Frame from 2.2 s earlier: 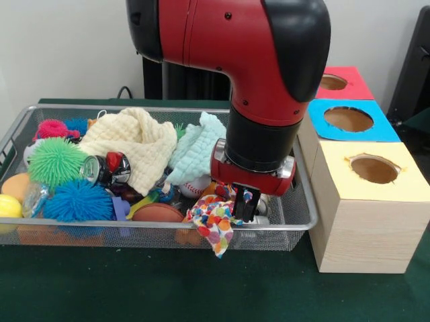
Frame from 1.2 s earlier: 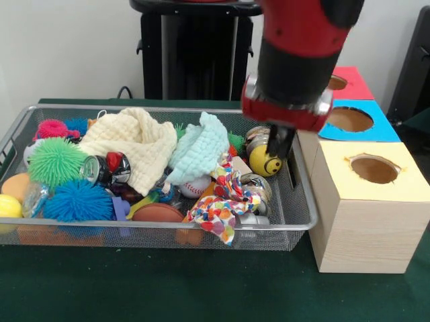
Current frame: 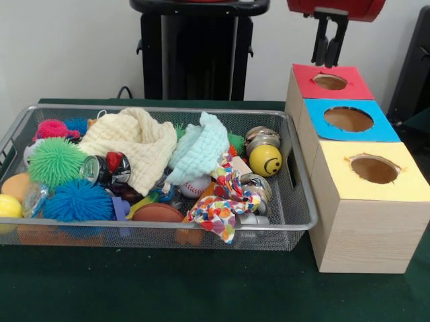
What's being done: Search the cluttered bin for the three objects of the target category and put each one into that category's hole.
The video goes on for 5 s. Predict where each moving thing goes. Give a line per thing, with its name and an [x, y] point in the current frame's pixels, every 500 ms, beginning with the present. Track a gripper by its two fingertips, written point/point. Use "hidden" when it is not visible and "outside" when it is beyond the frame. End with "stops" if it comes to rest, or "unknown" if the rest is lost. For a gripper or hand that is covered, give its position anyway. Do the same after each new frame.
gripper: [319, 62]/[319, 62] [299, 97]/[299, 97] [253, 136]/[253, 136] [215, 172]/[215, 172] [209, 196]/[209, 196] [212, 200]/[212, 200] [226, 207]/[198, 198] [233, 218]/[204, 209] [238, 222]/[209, 213] [236, 227]/[208, 217] [233, 236]/[206, 228]

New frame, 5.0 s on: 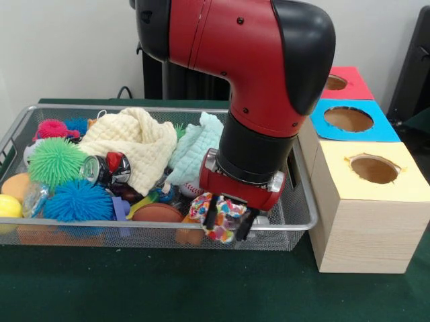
colorful polka-dot cloth: [221, 207] [223, 210] [232, 198] [275, 144] [313, 89] [351, 76] [396, 81] [389, 106] [377, 130] [378, 157] [379, 169]
gripper: [231, 236]/[208, 229] [221, 232]/[221, 232] [225, 223]/[225, 223] [258, 130]/[258, 130] [284, 78]/[284, 78] [328, 65]/[328, 65] [383, 70]/[383, 70] [366, 102]/[366, 102] [349, 132]/[349, 132] [374, 178]/[374, 178] [388, 204]/[388, 204]

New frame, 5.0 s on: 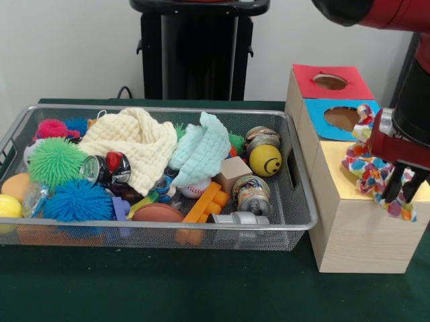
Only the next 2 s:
colorful polka-dot cloth: [379, 170] [377, 165] [395, 147] [397, 139] [388, 146]
gripper: [389, 203]/[389, 203] [385, 191]/[385, 191] [378, 148]/[378, 148] [381, 143]/[381, 143] [360, 165]/[360, 165]

